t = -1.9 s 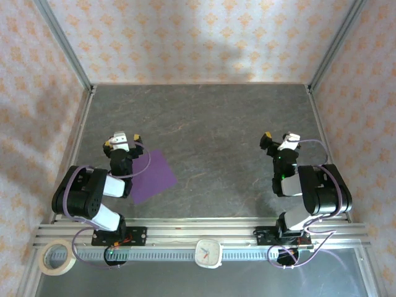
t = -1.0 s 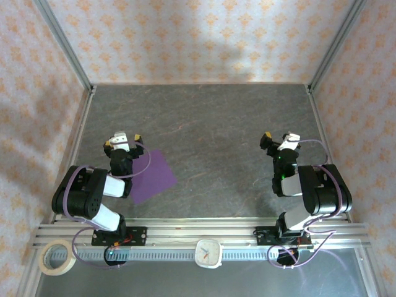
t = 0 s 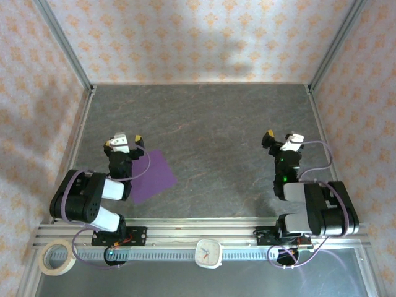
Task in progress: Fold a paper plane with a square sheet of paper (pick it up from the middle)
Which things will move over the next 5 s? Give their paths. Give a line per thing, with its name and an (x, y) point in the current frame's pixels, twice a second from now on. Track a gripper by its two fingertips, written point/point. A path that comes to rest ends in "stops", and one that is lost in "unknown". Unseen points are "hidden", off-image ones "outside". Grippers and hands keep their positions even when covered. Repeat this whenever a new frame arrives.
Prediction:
purple square paper sheet: (147, 176) (147, 176) (147, 176) (147, 176) (149, 175) (160, 169) (170, 169) (172, 170) (179, 165) (187, 163) (188, 163)
robot's left gripper: (114, 140)/(136, 136) (109, 126)/(130, 117) (129, 148)/(144, 136) (144, 157)/(157, 146) (153, 162)/(168, 152) (165, 157)/(180, 149) (177, 159)/(194, 155) (168, 160)/(186, 156) (176, 160)/(193, 157) (185, 157)/(205, 155) (171, 145)/(192, 142)
robot's right gripper: (271, 132)/(293, 137) (275, 121)/(292, 132) (256, 138)/(269, 148) (249, 144)/(260, 154) (243, 147)/(253, 158) (243, 147)/(253, 158) (243, 148)/(254, 159) (242, 149)/(253, 159) (242, 151)/(253, 160) (242, 152)/(255, 162) (242, 150)/(255, 159)

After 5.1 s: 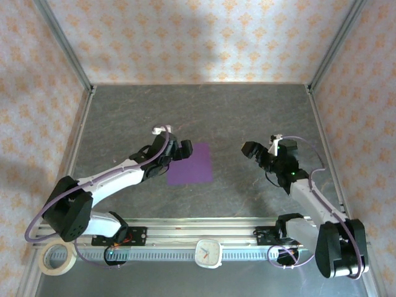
purple square paper sheet: (188, 163) (189, 163) (189, 163) (189, 163) (189, 163) (189, 163) (189, 163) (189, 163) (196, 160) (207, 151) (208, 151)
robot's left gripper: (167, 148)/(187, 144) (174, 153)/(192, 150) (186, 156)/(206, 156) (177, 157)/(199, 157) (177, 158)/(198, 157) (178, 160)/(199, 159) (180, 160)/(199, 158) (182, 160)/(196, 159) (192, 152)/(200, 151) (205, 146)/(211, 144) (204, 147)/(210, 145)
robot's right gripper: (243, 147)/(256, 156) (236, 151)/(250, 159) (236, 154)/(253, 161) (236, 155)/(253, 163) (236, 155)/(253, 163) (236, 155)/(253, 163) (236, 155)/(253, 163) (237, 155)/(254, 163) (240, 155)/(258, 164) (242, 141)/(257, 153) (238, 141)/(252, 152)

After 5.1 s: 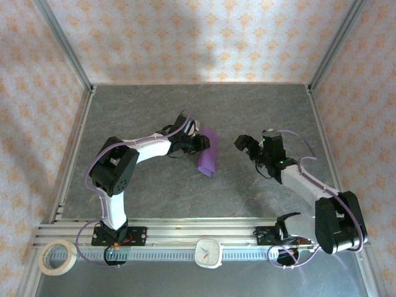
purple square paper sheet: (208, 152) (205, 153) (205, 151) (202, 151) (200, 151) (200, 152) (201, 152) (205, 152) (208, 152) stops
robot's left gripper: (203, 148)/(209, 146) (199, 150)/(205, 148) (199, 148)/(205, 146) (195, 149)/(204, 146) (190, 149)/(201, 147) (188, 148)/(199, 147) (188, 148)/(199, 147) (185, 147)/(201, 145) (176, 130)/(194, 126) (170, 131)/(188, 128) (180, 135)/(193, 132)
robot's right gripper: (237, 142)/(250, 153) (233, 139)/(245, 150) (233, 137)/(242, 148) (226, 142)/(234, 151) (215, 147)/(219, 151) (208, 153)/(208, 153) (203, 154)/(203, 154) (205, 155)/(205, 155) (213, 155)/(213, 155) stops

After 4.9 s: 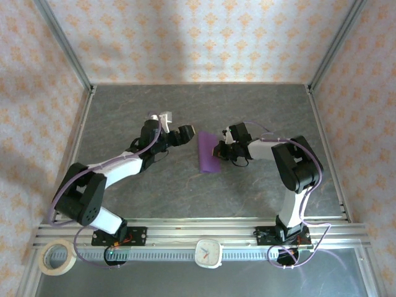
robot's left gripper: (177, 132)/(192, 129) (192, 140)/(201, 138) (198, 148)/(208, 146) (196, 150)/(207, 150) (197, 149)/(208, 149) (197, 149)/(205, 149) stops
robot's right gripper: (214, 155)/(214, 155) (214, 155)/(214, 155) (214, 156)/(214, 156) (214, 155)/(214, 155) (214, 155)/(214, 156) (220, 149)/(222, 150) (231, 151)/(233, 153) stops

